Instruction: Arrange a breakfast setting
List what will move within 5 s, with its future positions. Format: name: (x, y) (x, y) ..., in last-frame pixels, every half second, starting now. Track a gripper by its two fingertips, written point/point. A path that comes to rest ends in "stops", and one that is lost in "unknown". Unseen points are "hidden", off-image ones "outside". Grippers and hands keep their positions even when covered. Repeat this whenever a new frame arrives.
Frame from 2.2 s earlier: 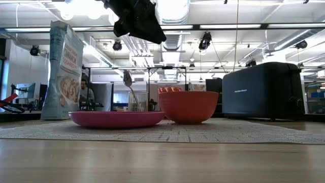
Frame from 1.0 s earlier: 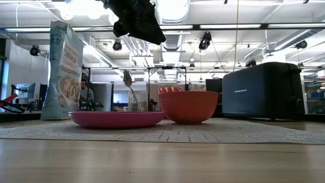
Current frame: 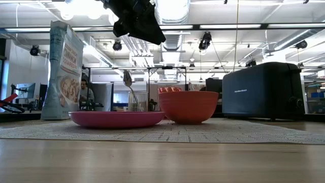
brown bread roll: hidden (255, 20) (207, 79) (195, 105) (190, 108) (185, 111) (186, 112) (188, 112) stops
robot's left gripper: (161, 44)/(164, 41) (161, 44)/(164, 41) (161, 44)/(164, 42) (160, 44)/(164, 42) (160, 44)/(164, 42) (159, 46)/(162, 45) (158, 47)/(161, 45) (144, 50)/(149, 49) (139, 76)/(144, 76) (137, 76)/(143, 74) (130, 49)/(134, 49)
robot's right gripper: outside (272, 12)/(264, 16) (218, 68)/(218, 70) (209, 103)/(211, 101) (202, 101)/(207, 100) (208, 90)/(211, 96) (214, 51)/(216, 63) (211, 37)/(214, 49) (213, 35)/(215, 45) (209, 41)/(211, 48) (211, 50)/(212, 53)

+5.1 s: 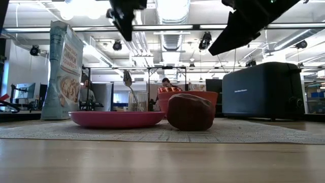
spoon with teal patterned handle: (133, 90) (133, 90) (133, 90) (133, 90) (134, 90) (139, 67) (144, 41) (157, 23) (193, 1) (191, 3) (189, 6)
robot's left gripper: (129, 44)/(131, 45) (123, 54)/(120, 54) (125, 72)/(122, 73) (128, 75)/(125, 75) (129, 80)/(128, 80) (127, 70)/(127, 70) (133, 31)/(133, 31) outside outside outside outside
robot's right gripper: (211, 51)/(212, 54) (215, 57)/(216, 58) (214, 58)/(215, 58) (210, 61)/(214, 61) (210, 61)/(214, 61) (210, 61)/(214, 61) (205, 51)/(209, 53) outside/(193, 8) outside/(188, 12) (190, 2)/(189, 9) (190, 4)/(190, 6)

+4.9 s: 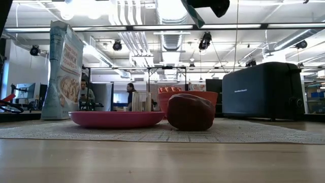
spoon with teal patterned handle: (188, 6) (193, 5) (206, 3) (218, 0) (241, 41) (259, 83) (255, 102) (252, 113) (252, 119) (253, 123) (254, 125)
robot's left gripper: outside outside outside outside outside (154, 3)/(151, 2) (153, 6)/(151, 5) (153, 6)/(151, 5) (151, 7)/(149, 7) (162, 16)/(157, 14) (163, 62)/(160, 63)
robot's right gripper: (190, 4)/(190, 6) (190, 4)/(190, 7) (192, 6)/(192, 6) outside/(207, 1) (250, 42)/(251, 43) (265, 86)/(266, 87) (255, 100)/(257, 101) (252, 116)/(254, 117) (245, 96)/(253, 103) (249, 45)/(252, 58) (251, 29)/(251, 41)

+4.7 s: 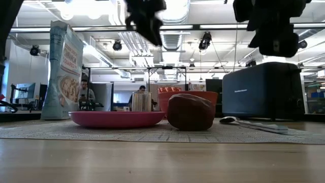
orange translucent cup: (170, 102) (170, 102) (170, 102) (170, 102) (170, 102) (169, 102) (165, 101) (160, 99) (154, 97) (140, 95) (126, 96)
robot's left gripper: (162, 43)/(158, 42) (167, 70)/(165, 71) (174, 84)/(172, 86) (169, 87)/(167, 88) (168, 89)/(166, 89) (167, 92)/(166, 92) (167, 94)/(167, 94) (165, 88)/(165, 88) (153, 88)/(153, 88) (147, 82)/(147, 82) (127, 84)/(127, 84)
robot's right gripper: (252, 31)/(254, 44) (249, 37)/(250, 48) (246, 44)/(247, 54) (246, 46)/(247, 55) (246, 46)/(247, 55) (246, 46)/(247, 55) (245, 48)/(246, 57) (245, 48)/(246, 57) (244, 49)/(245, 57) (247, 51)/(247, 59) (248, 54)/(248, 62)

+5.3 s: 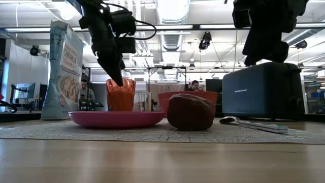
robot's left gripper: (121, 86)/(121, 86) (122, 86)/(121, 85) (126, 82)/(125, 80) (128, 72)/(127, 70) (131, 48)/(127, 41) (127, 7)/outside (124, 9)/outside (119, 32)/(112, 23) (136, 37)/(128, 29) (129, 53)/(122, 48) (115, 71)/(111, 72)
robot's right gripper: (247, 54)/(248, 62) (246, 54)/(247, 62) (248, 54)/(249, 62) (255, 48)/(255, 57) (276, 9)/(266, 21) (275, 24)/(265, 33) (283, 51)/(273, 59) (278, 83)/(271, 89) (285, 96)/(277, 100) stops

